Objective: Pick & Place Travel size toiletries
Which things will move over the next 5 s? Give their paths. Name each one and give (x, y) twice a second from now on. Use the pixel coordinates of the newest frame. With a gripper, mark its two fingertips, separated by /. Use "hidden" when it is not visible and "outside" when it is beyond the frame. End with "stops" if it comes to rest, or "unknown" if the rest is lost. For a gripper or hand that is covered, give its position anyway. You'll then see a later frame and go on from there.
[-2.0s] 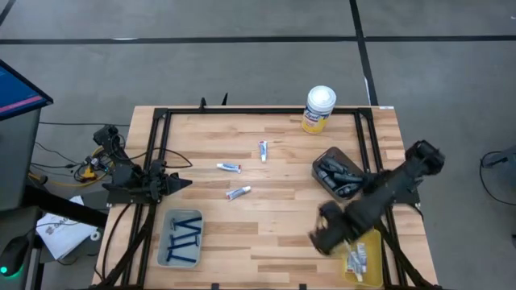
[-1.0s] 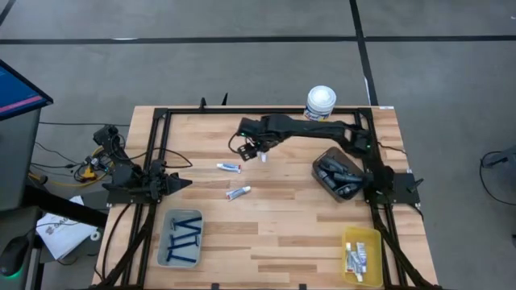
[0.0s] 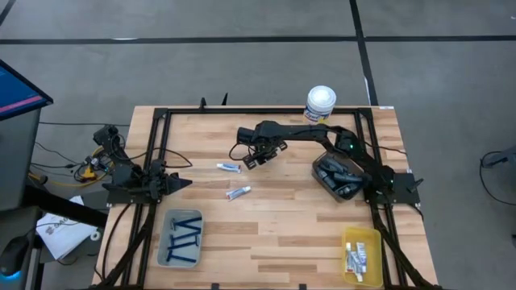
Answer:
robot's right gripper: (264, 162)/(267, 161) (267, 165)/(269, 164) (286, 185)/(288, 184) (328, 231)/(331, 230) (381, 264)/(384, 263) (379, 276)/(383, 274) (375, 274)/(383, 271) (302, 224)/(311, 215) (250, 181)/(252, 170) (241, 190)/(240, 179) (248, 194)/(247, 184)

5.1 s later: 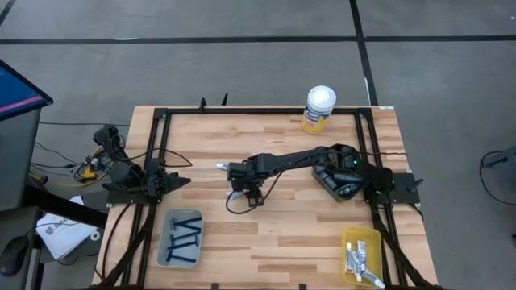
small white and blue toothpaste tube: (238, 193) (239, 192) (244, 190) hidden hidden hidden hidden (365, 246) stops
robot's right gripper: (249, 194)/(248, 184) (251, 192)/(250, 188) (258, 191)/(258, 189) (296, 214)/(296, 212) (349, 266)/(351, 264) (382, 277)/(384, 275) (369, 268)/(374, 263) (318, 245)/(327, 232) (248, 169)/(256, 164) (243, 147)/(252, 145) (236, 161)/(246, 159)

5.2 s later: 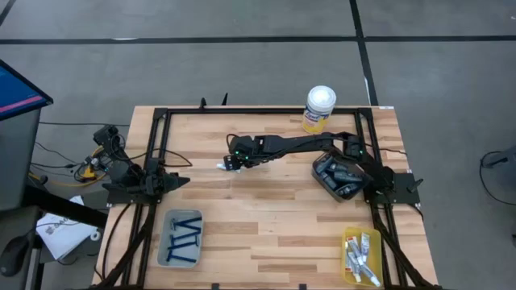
small white and blue toothpaste tube: (229, 168) (229, 168) (229, 168) (229, 168) (229, 168) (228, 173) (229, 177) (230, 178) (230, 179) (231, 180) (241, 182)
robot's right gripper: (234, 164)/(244, 162) (231, 167)/(241, 165) (229, 171)/(235, 162) (233, 172)/(237, 159) (239, 174)/(243, 162) (240, 172)/(242, 168) (243, 173)/(243, 173) (224, 163)/(228, 158) (224, 167)/(232, 160) (229, 179)/(236, 171) (236, 180)/(240, 176)

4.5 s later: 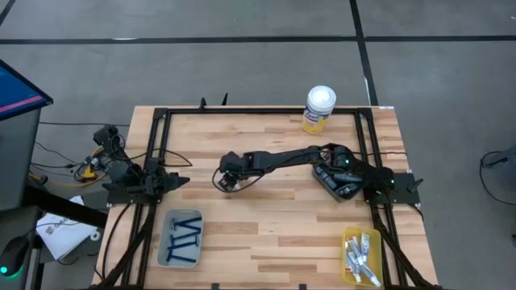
small white and blue toothpaste tube: (231, 180) (241, 182) (255, 194) hidden hidden hidden hidden hidden hidden hidden hidden
robot's right gripper: (229, 179)/(236, 171) (236, 180)/(240, 176) (240, 188)/(243, 184) (271, 213)/(273, 208) (257, 213)/(265, 204) (254, 213)/(262, 205) (254, 215)/(262, 208) (258, 216)/(263, 209) (263, 215)/(265, 213) (269, 216)/(271, 215) (332, 244)/(335, 242)

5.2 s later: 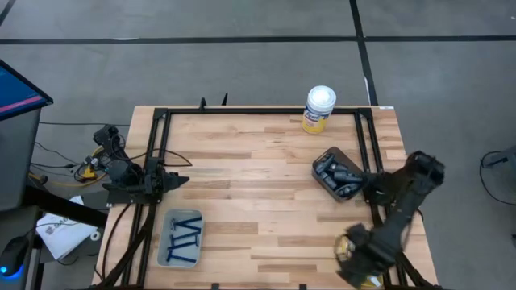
robot's right gripper: (364, 259)/(367, 258) (374, 277)/(378, 275) (349, 264)/(362, 259) (323, 142)/(325, 138) (320, 118)/(320, 118) (358, 128)/(358, 128) (337, 147)/(337, 147) (344, 145)/(344, 145) (325, 167)/(325, 167) (323, 169)/(323, 169) (323, 164)/(323, 164)

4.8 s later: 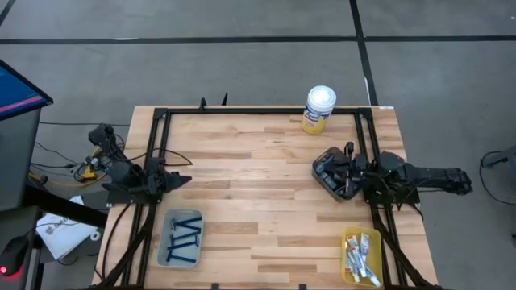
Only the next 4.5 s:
robot's left gripper: (191, 179)/(191, 179) (195, 183)/(195, 183) (184, 182)/(184, 182) (180, 200)/(180, 200) (197, 194)/(197, 194) (197, 195)/(197, 195) stops

